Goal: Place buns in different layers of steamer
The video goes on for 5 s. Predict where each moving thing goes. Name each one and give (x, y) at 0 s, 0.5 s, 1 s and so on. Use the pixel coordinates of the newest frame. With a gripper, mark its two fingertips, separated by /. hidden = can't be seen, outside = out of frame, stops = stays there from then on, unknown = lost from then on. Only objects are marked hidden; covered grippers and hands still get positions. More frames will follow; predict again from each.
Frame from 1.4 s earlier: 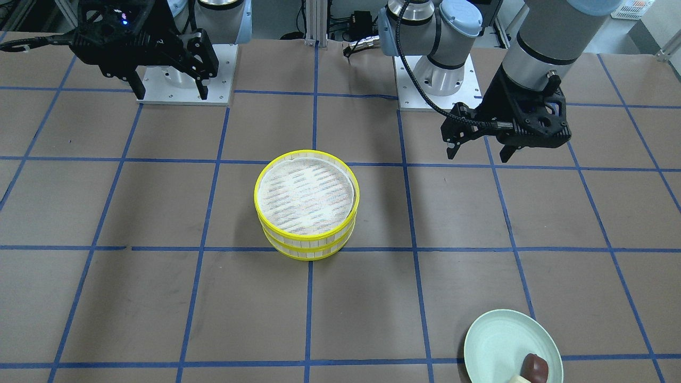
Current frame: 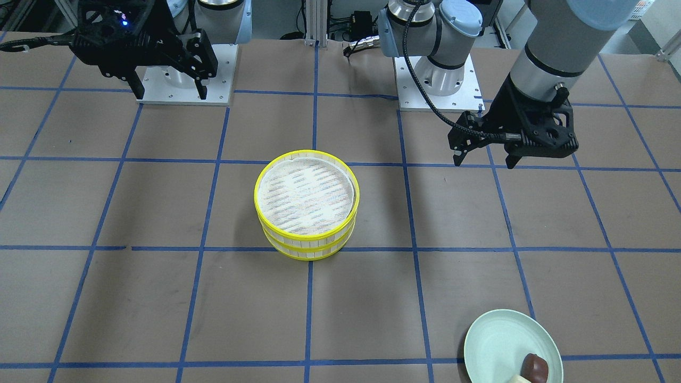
white bun: (518, 381) (518, 381) (518, 381) (518, 381) (518, 381) (518, 381) (518, 381) (521, 379) (525, 377) (528, 375) (533, 356)
robot's left gripper: (505, 167)/(457, 165) (520, 223)/(469, 214) (548, 290)/(495, 275) (564, 341)/(511, 322) (555, 375)/(504, 350) outside/(492, 359) outside/(492, 364) outside/(492, 367) outside/(511, 381) (529, 380)/(526, 377) (540, 357)/(537, 355)
robot's right gripper: (203, 98)/(145, 97) (203, 98)/(145, 97) (203, 97)/(145, 96) (203, 97)/(145, 97) (203, 97)/(145, 96) (203, 97)/(145, 96) (203, 97)/(145, 96) (203, 97)/(145, 96) (203, 97)/(145, 96) (206, 100)/(148, 99) (246, 146)/(197, 148)

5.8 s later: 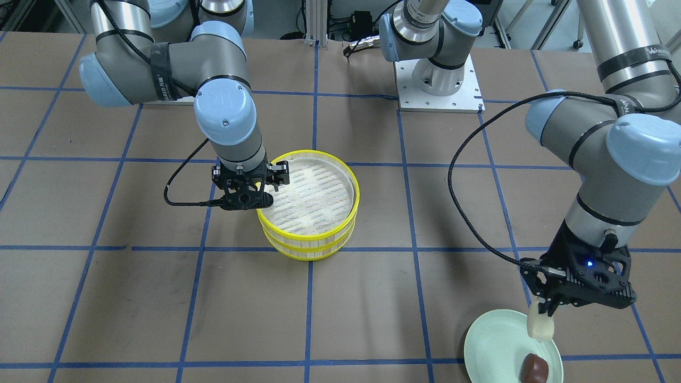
yellow-rimmed steamer layer: (306, 198) (303, 189) (300, 181) (278, 161) (240, 132) (203, 103) (196, 103) (191, 102) (193, 102) (240, 134) (288, 167)
white bun: (541, 322) (529, 294) (517, 265) (475, 241) (405, 222) (337, 203) (329, 195) (320, 187) (297, 189) hidden hidden
robot's left gripper: (544, 313)/(541, 312) (539, 278)/(535, 278) (531, 247)/(528, 246) (483, 234)/(480, 234) (394, 211)/(391, 211) (338, 191)/(336, 191) (324, 185)/(320, 185) (342, 184)/(309, 183) (388, 201)/(347, 204) (457, 228)/(415, 230) (522, 254)/(477, 249)
robot's right gripper: (275, 186)/(240, 189) (268, 192)/(248, 192) (255, 189)/(252, 189) (208, 141)/(204, 141) (148, 100)/(144, 99) (142, 94)/(138, 94) (133, 92)/(128, 92) (126, 91)/(122, 91) (130, 92)/(126, 91) (175, 111)/(171, 111) (234, 156)/(230, 156)

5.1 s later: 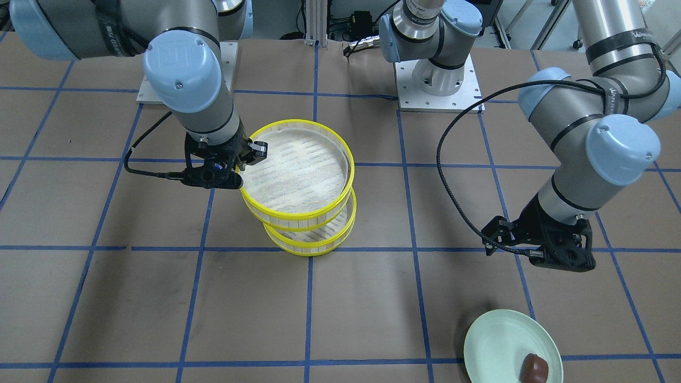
yellow-rimmed steamer layer: (298, 173) (302, 182) (306, 190) stops
brown bun: (534, 369) (534, 369) (534, 369) (534, 369) (535, 369) (538, 370) (541, 371) (522, 350) (476, 306) (429, 261) (384, 223)
robot's left gripper: (531, 258)/(487, 252) (564, 298)/(516, 287) (568, 341)/(520, 324) (567, 374)/(520, 354) (553, 380)/(509, 360) (540, 378)/(514, 366) (538, 376)/(529, 371) (531, 359)/(522, 356) (502, 321)/(496, 320) (454, 260)/(448, 261) (373, 216)/(368, 216)
robot's right gripper: (241, 164)/(237, 164) (251, 185)/(247, 185) (255, 189)/(252, 189) (257, 190)/(254, 190) (258, 190)/(254, 190) (259, 190)/(255, 190) (261, 190)/(250, 190) (269, 179)/(227, 180) (231, 126)/(178, 125) (210, 93)/(154, 90) (211, 87)/(155, 85)

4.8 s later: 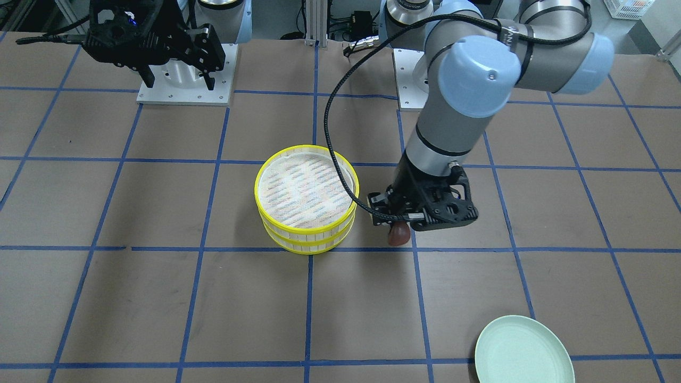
brown bun: (399, 232) (355, 206) (322, 187) (309, 184) (289, 178) stops
robot's left gripper: (399, 229)/(393, 230) (340, 194)/(335, 195) (321, 178)/(316, 179) (332, 173)/(305, 178) (343, 170)/(302, 177) (386, 179)/(343, 184) (448, 183)/(400, 182) (483, 173)/(431, 171) (492, 150)/(439, 148) (510, 133)/(458, 132) (522, 124)/(468, 122)
robot's right gripper: (210, 88)/(155, 85) (211, 87)/(155, 85) (211, 87)/(155, 85) (206, 103)/(156, 102) (209, 104)/(152, 103) stops

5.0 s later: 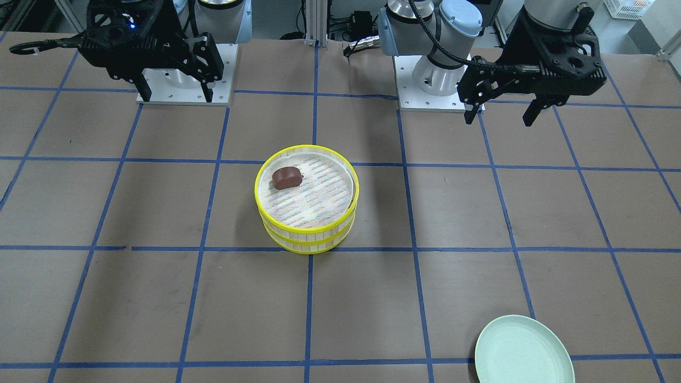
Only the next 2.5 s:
robot's left gripper: (522, 124)/(468, 122) (520, 120)/(466, 116) (518, 115)/(464, 109) stops

